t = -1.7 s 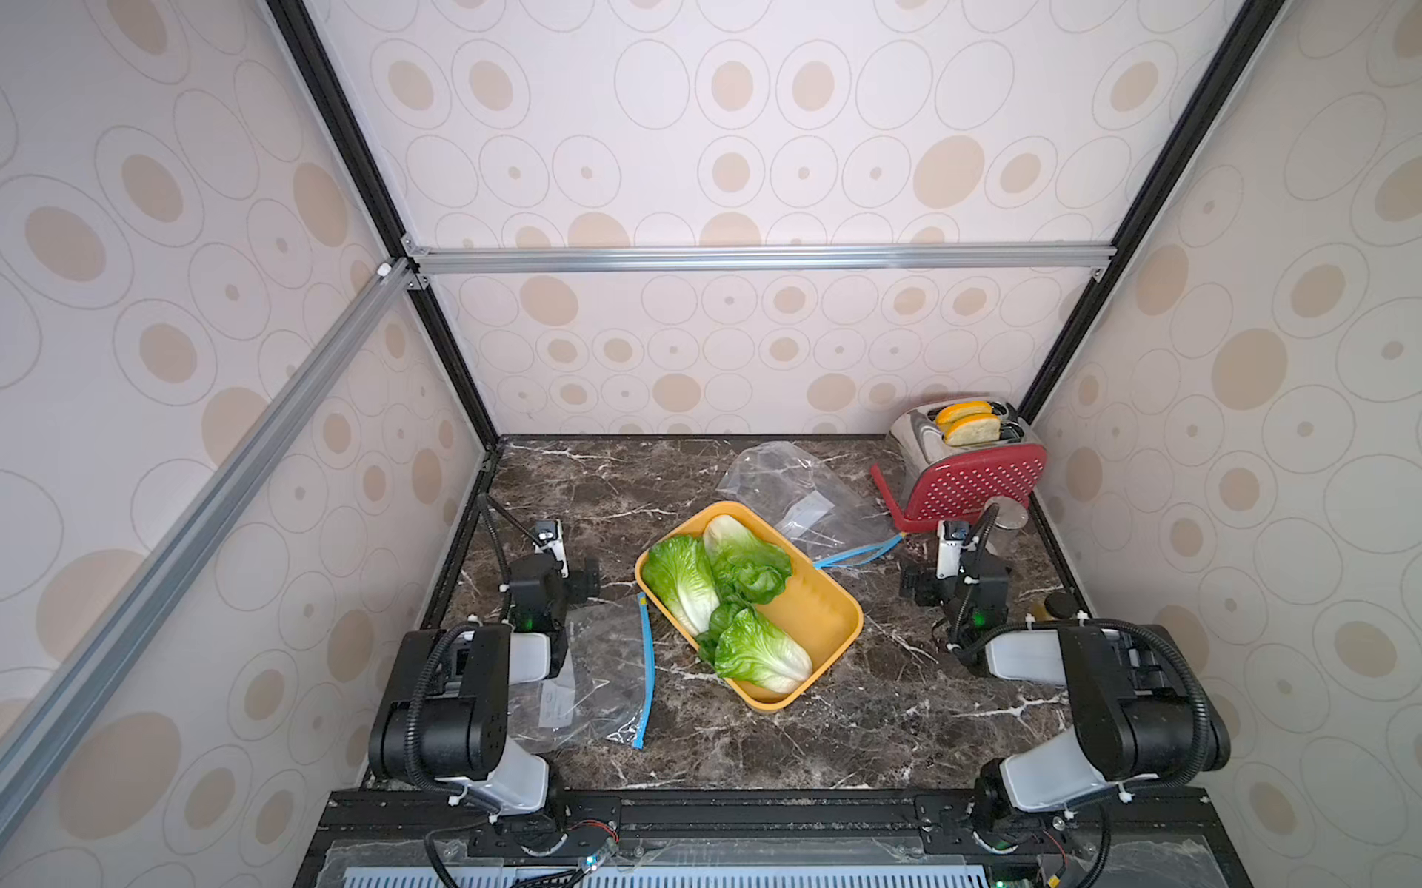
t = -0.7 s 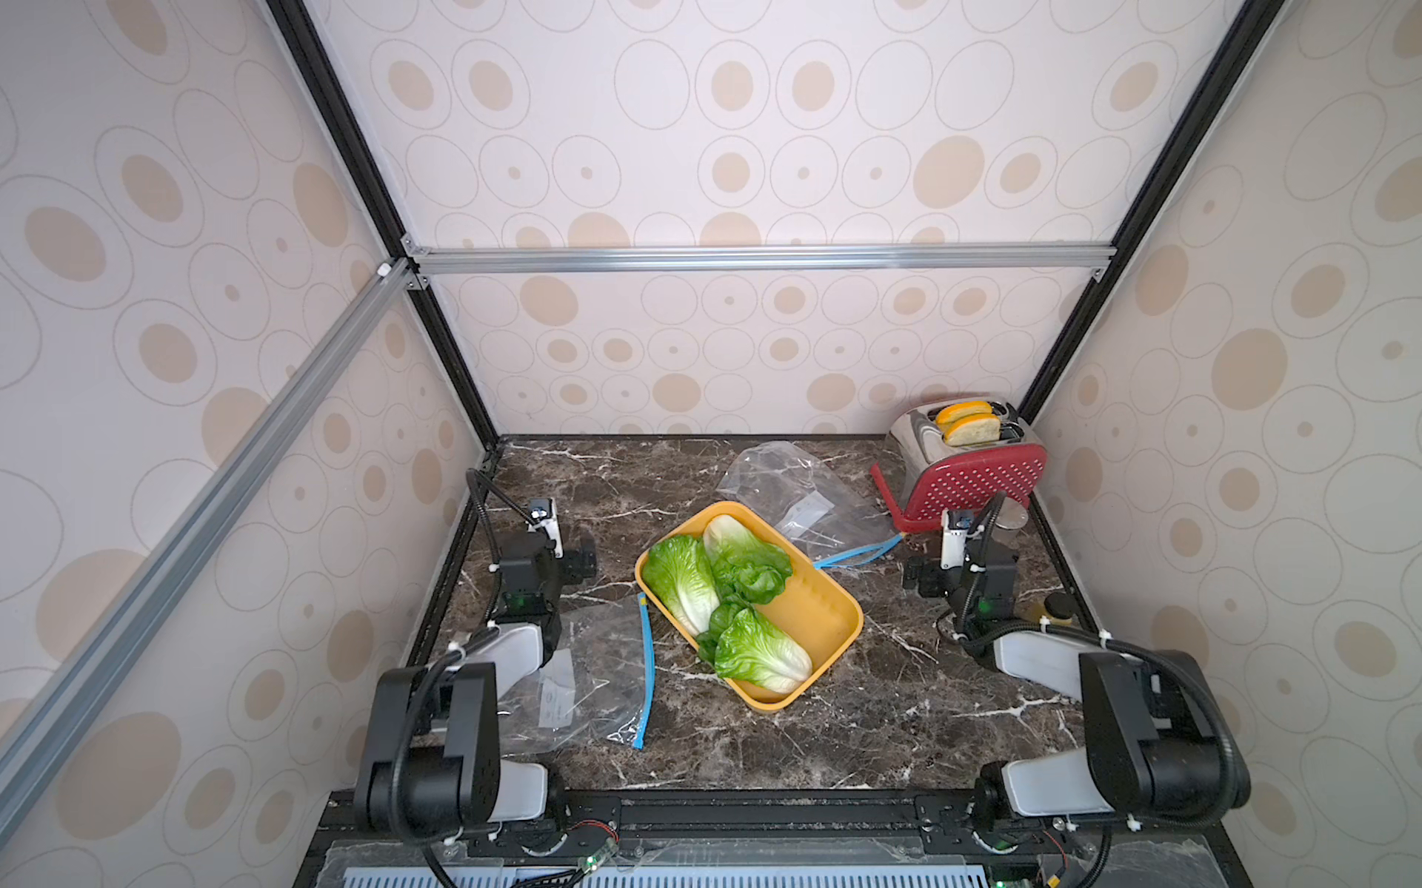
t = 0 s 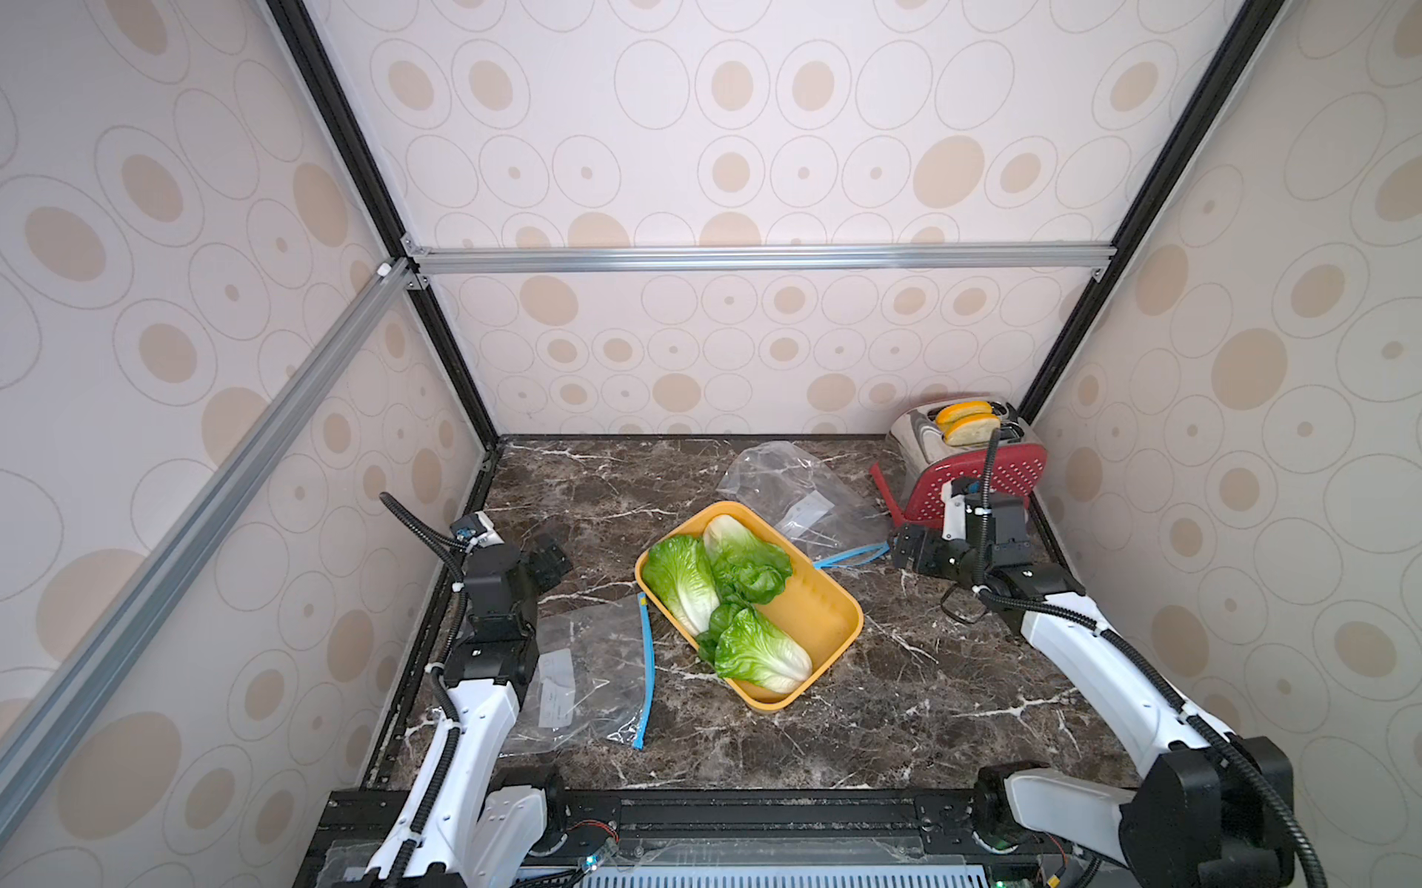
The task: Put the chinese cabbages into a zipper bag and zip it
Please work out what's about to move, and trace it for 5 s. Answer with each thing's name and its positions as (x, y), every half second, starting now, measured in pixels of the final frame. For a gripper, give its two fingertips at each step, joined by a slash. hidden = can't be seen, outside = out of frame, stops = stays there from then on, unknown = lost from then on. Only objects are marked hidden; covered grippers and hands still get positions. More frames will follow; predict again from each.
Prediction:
yellow plastic tray: (749, 604) (749, 604) (749, 604) (777, 579) (790, 575) stops
chinese cabbage: (755, 650) (755, 650) (755, 650) (752, 611) stops
chinese cabbage: (682, 582) (682, 582) (682, 582) (725, 537) (741, 528) stops
chinese cabbage: (744, 559) (744, 559) (744, 559) (787, 542) (805, 541) stops
clear bag with blue zipper: (569, 673) (569, 673) (569, 673) (569, 673) (569, 673) (569, 673) (569, 673) (558, 673) (540, 674) (527, 675) (536, 660)
clear bag with blue zipper: (807, 502) (807, 502) (807, 502) (828, 495) (838, 496) stops
robot's left gripper: (496, 563)/(549, 531) (535, 607)/(581, 573) (549, 622)/(594, 587) (555, 635)/(601, 601) (582, 641)/(639, 628) (609, 655)/(656, 662) (617, 653)/(654, 661) (616, 654)/(647, 661) (615, 660)/(626, 662) (610, 648)/(611, 648) (617, 636)/(617, 636)
robot's right gripper: (894, 536)/(947, 546) (824, 595)/(873, 586) (814, 590)/(837, 585) (843, 588)/(847, 588) (854, 595)/(875, 595) (856, 586)/(885, 586) (851, 588)/(881, 589) (851, 588)/(881, 589) (847, 587)/(877, 588) (841, 586)/(871, 587) (818, 586)/(845, 588)

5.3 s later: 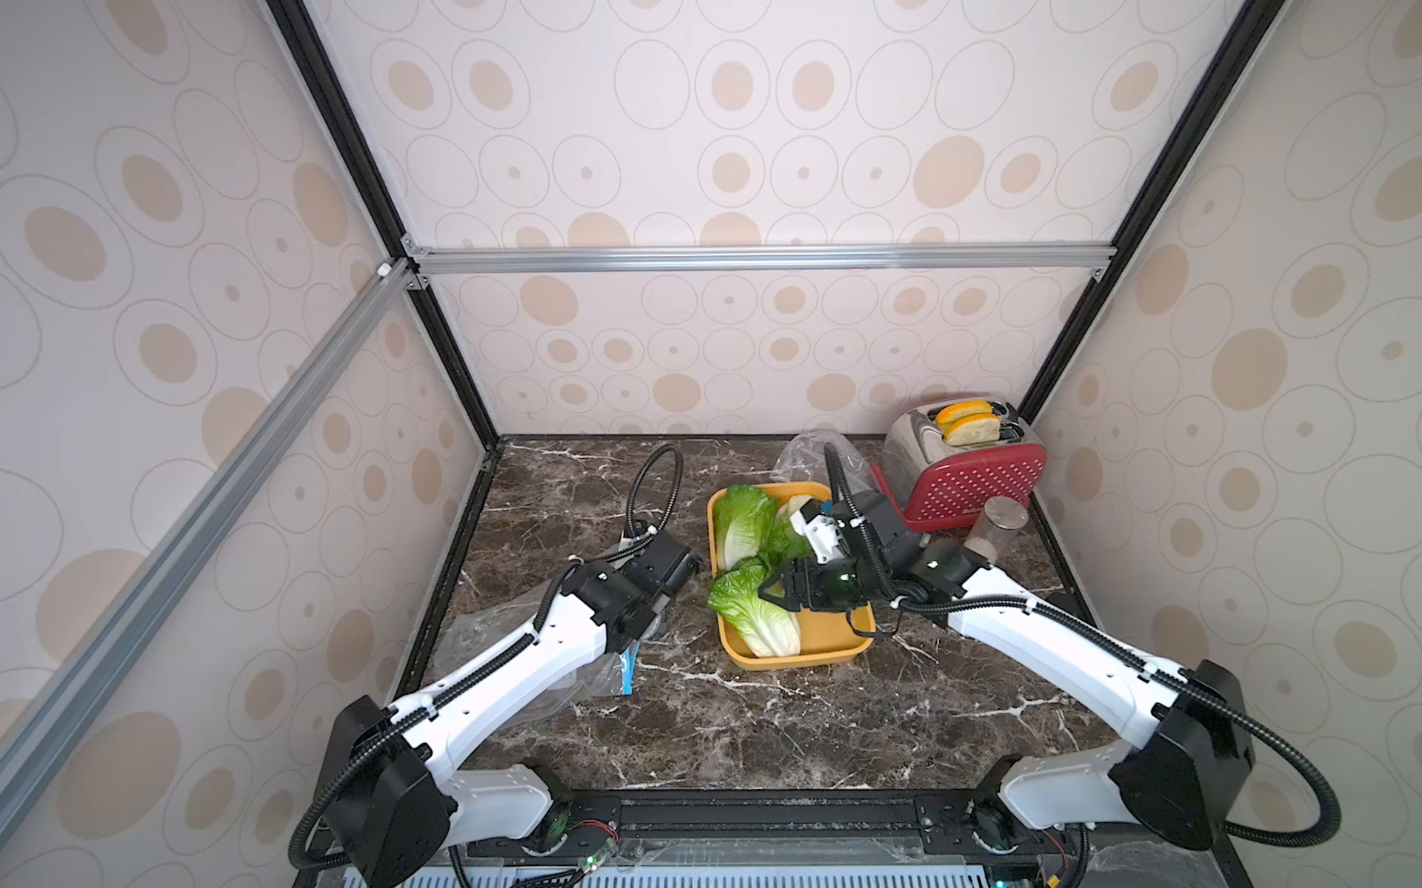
clear bag with blue zipper: (547, 646) (551, 637) (551, 635) (555, 631) (564, 622) (576, 609) (592, 596) (598, 586) stops
robot's left gripper: (626, 600)/(626, 600) (625, 590)/(626, 590) (622, 588)/(623, 588) (617, 598)/(629, 598) (620, 601)/(644, 600) (617, 587)/(618, 587) (613, 548)/(614, 548) (628, 553)/(629, 553) (641, 559)/(642, 559) stops
robot's right gripper: (758, 592)/(785, 594) (662, 567)/(687, 570) (631, 585)/(647, 587) (632, 585)/(632, 585) (636, 568)/(636, 568) (659, 573)/(659, 573) (684, 581)/(684, 581) (702, 562)/(730, 556) (743, 601)/(788, 580) (730, 607)/(774, 585) (730, 603)/(764, 586)

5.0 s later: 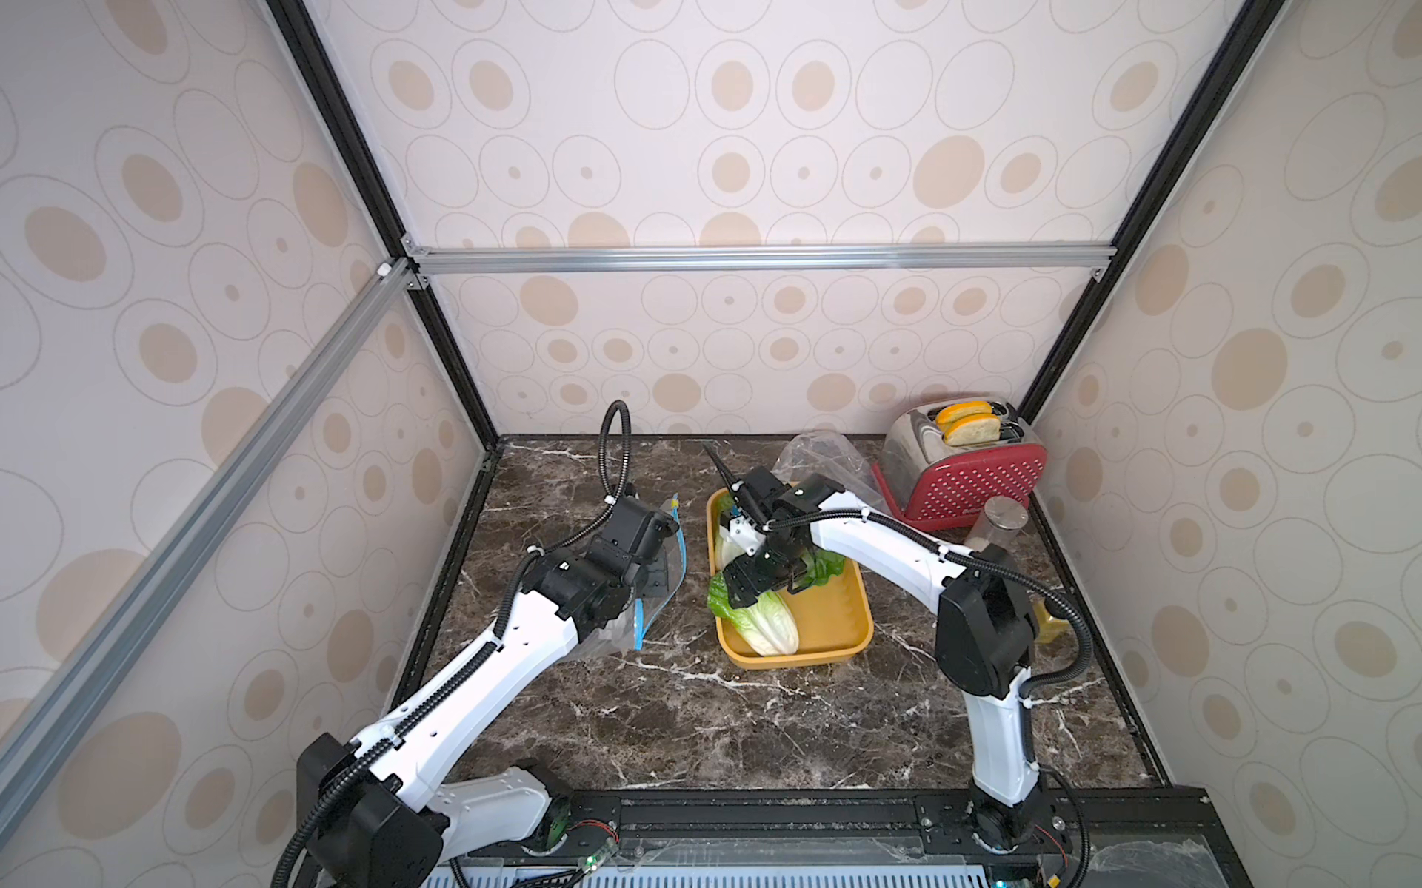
chinese cabbage: (753, 608) (760, 579) (750, 556) (741, 532) (731, 508) (737, 518) (733, 518) (711, 515) stops
clear bag with blue zipper: (609, 586) (609, 584) (615, 579) (622, 575) (629, 571) (635, 564) (643, 546) (635, 525) (635, 522) (635, 522) (635, 510)
robot's left gripper: (638, 562)/(639, 562) (637, 559)/(638, 559) (651, 556)/(652, 556) (670, 544)/(671, 543) (675, 541)/(676, 541) (682, 516)/(683, 515) (690, 496)/(691, 495) (692, 473)/(693, 473) (679, 475)/(679, 475) (681, 474)/(682, 474) (697, 468)/(697, 467)
robot's right gripper: (730, 603)/(764, 586) (750, 577)/(782, 567) (784, 540)/(816, 542) (763, 495)/(785, 503) (734, 493)/(755, 502) (740, 496)/(760, 506) (736, 511)/(756, 522) (711, 522)/(753, 525) (766, 489)/(805, 496) (769, 547)/(795, 560) (748, 529)/(770, 543)

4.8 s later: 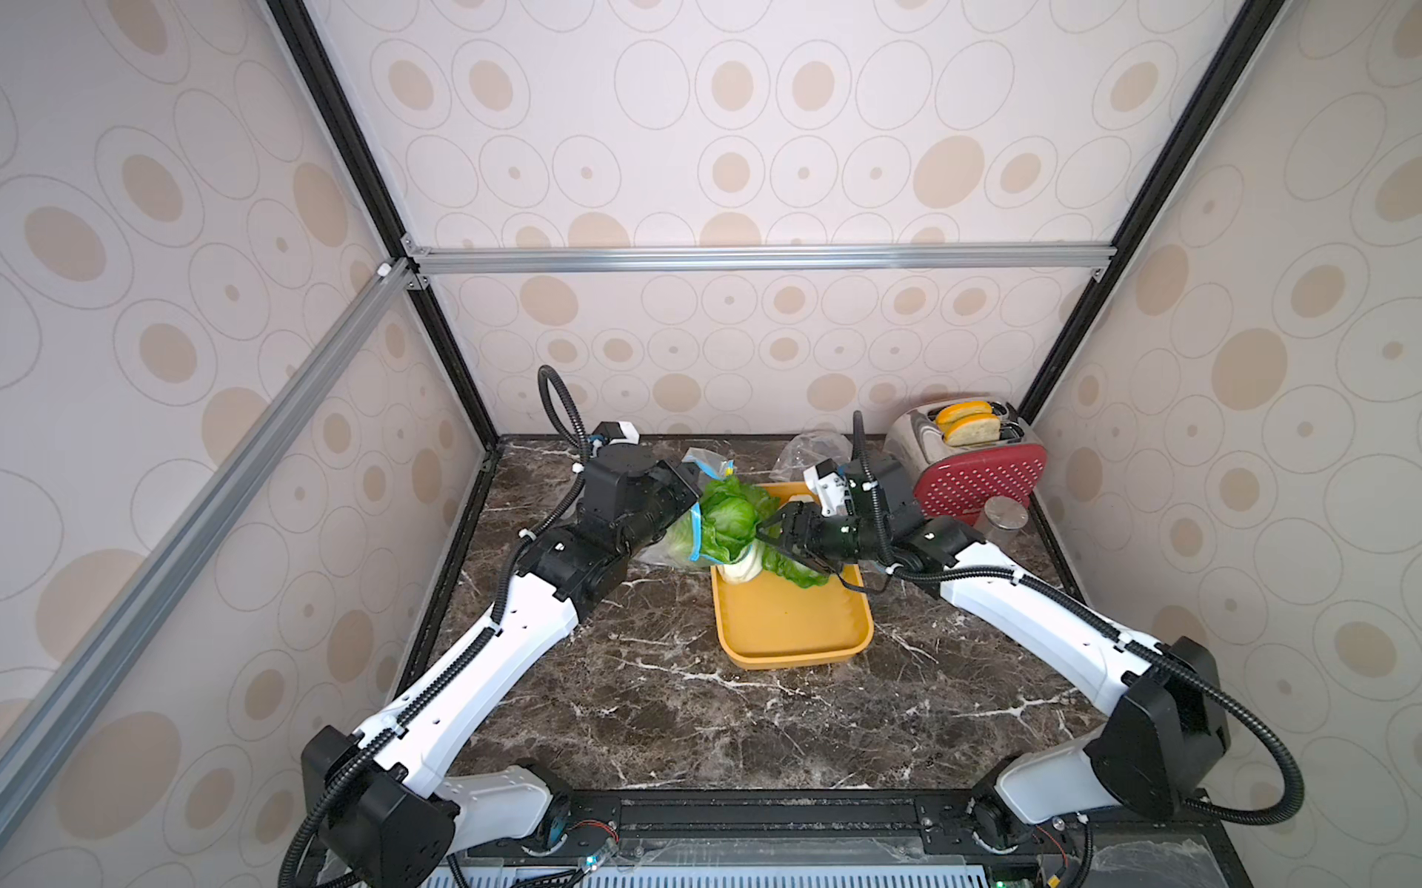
chinese cabbage: (709, 522) (702, 519) (704, 519) (692, 532) (619, 555) (626, 577) (638, 584) (639, 585) (627, 582) (606, 578) (596, 579)
clear bag with blue zipper: (638, 513) (631, 506) (651, 510) (684, 518) (641, 532) (643, 549) (653, 559) (654, 557) (640, 547) (619, 547) (617, 558)
robot's left gripper: (694, 468)/(695, 467) (700, 465)/(700, 464) (699, 463)/(700, 463) (652, 480)/(653, 479) (618, 452)/(620, 452) (617, 500)/(618, 499) (616, 499)/(617, 499) (607, 500)/(608, 500) (599, 494)/(600, 494) (599, 481)/(600, 481) (632, 507)/(633, 507)
robot's right gripper: (752, 531)/(775, 545) (743, 533)/(754, 539) (742, 529)/(742, 529) (735, 475)/(735, 475) (699, 504)/(699, 504) (694, 533)/(694, 533) (703, 530)/(734, 533) (721, 507)/(757, 521) (741, 470)/(784, 488) (730, 503)/(776, 518) (727, 508)/(773, 520)

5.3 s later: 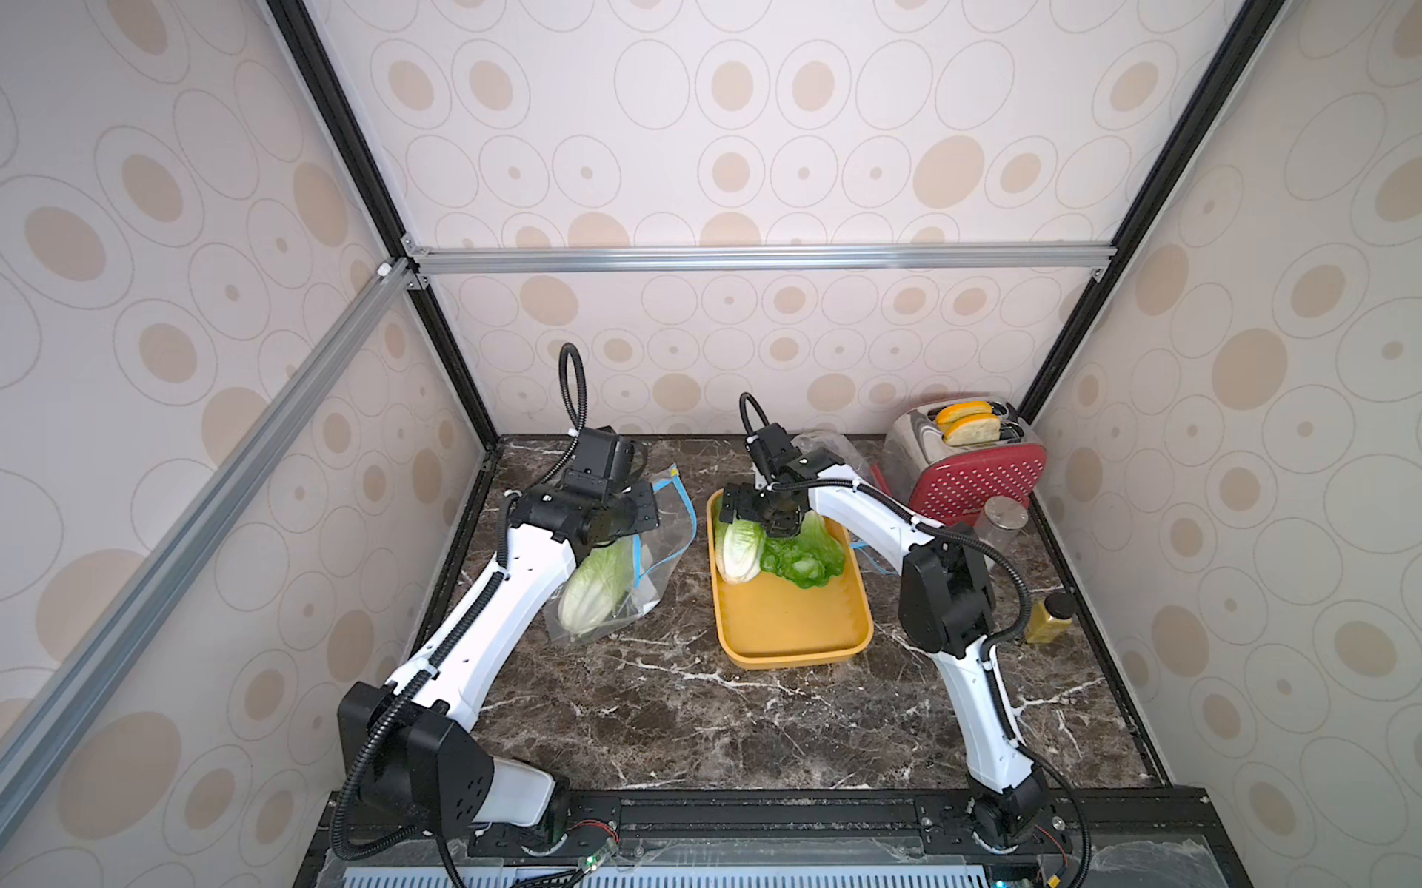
chinese cabbage: (598, 579) (598, 579) (598, 579) (596, 579) (596, 582) (596, 582) (597, 582) (605, 582) (617, 582) (627, 575) (645, 560)
chinese cabbage: (742, 535) (741, 535) (740, 535) (738, 535) (740, 535) (741, 538) (755, 513) (744, 481) (711, 458) (700, 475) (693, 483)
clear bag with blue zipper: (620, 559) (622, 559) (624, 559) (622, 559) (622, 559) (622, 559) (623, 559) (630, 559) (638, 559) (645, 553) (656, 538)
robot's left gripper: (638, 509)/(639, 509) (645, 509)/(646, 508) (644, 505)/(645, 505) (641, 513)/(642, 512) (636, 512)/(637, 512) (638, 510)/(639, 509) (640, 512)/(641, 512) (649, 502)/(650, 502) (657, 491)/(658, 490) (656, 481)/(657, 481) (658, 467)/(659, 467)
robot's right gripper: (722, 514)/(768, 524) (724, 519)/(760, 527) (744, 507)/(778, 518) (730, 509)/(770, 519) (713, 524)/(761, 528) (722, 530)/(757, 533) (739, 506)/(770, 516) (755, 462)/(784, 475) (696, 436)/(727, 446) (693, 470)/(726, 478) (667, 469)/(702, 475)

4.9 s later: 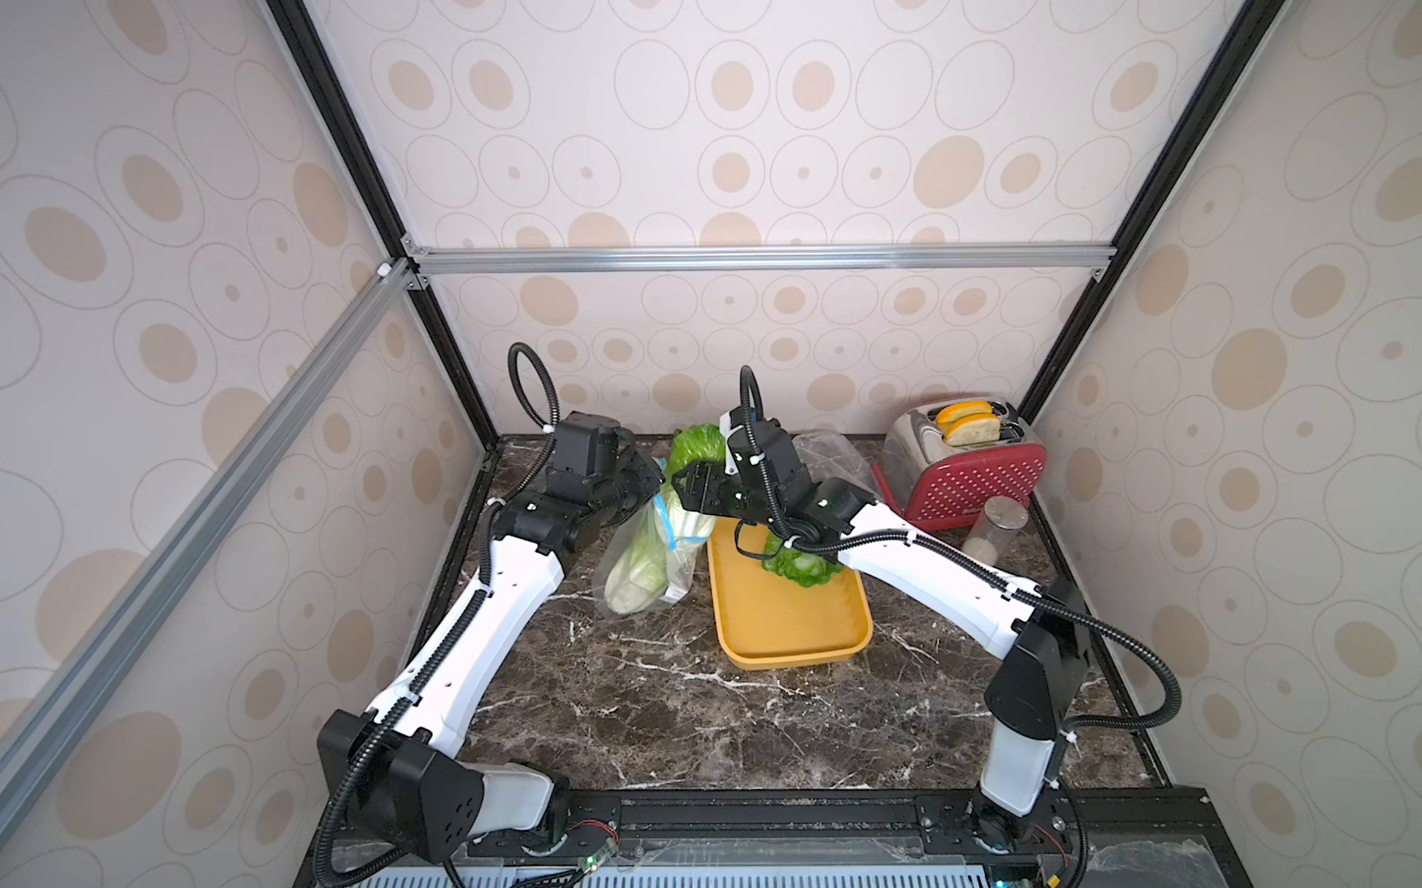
chinese cabbage: (696, 488) (687, 468) (678, 490) (678, 503) (681, 506) (677, 510) (673, 516) (672, 525) (664, 542) (664, 552) (680, 559)
clear bag with blue zipper: (653, 542) (664, 528) (646, 533) (639, 533) (646, 531) (654, 523) (655, 519) (664, 515) (658, 528) (658, 537) (671, 548)
robot's left gripper: (658, 470)/(659, 470) (653, 460)/(654, 459) (642, 461)/(642, 461) (638, 463)/(639, 463) (642, 461)/(642, 460) (650, 457)/(651, 456) (652, 457)/(652, 456) (631, 443)/(631, 442) (630, 482)/(631, 481) (570, 487)/(614, 466) (529, 482)/(572, 463)
robot's right gripper: (672, 475)/(708, 480) (666, 454)/(704, 460) (652, 480)/(706, 479) (703, 459)/(756, 460) (733, 513)/(767, 521) (707, 492)/(742, 501) (706, 503)/(716, 505) (692, 483)/(692, 483) (685, 487)/(685, 487) (672, 483)/(672, 483) (688, 489)/(688, 489)

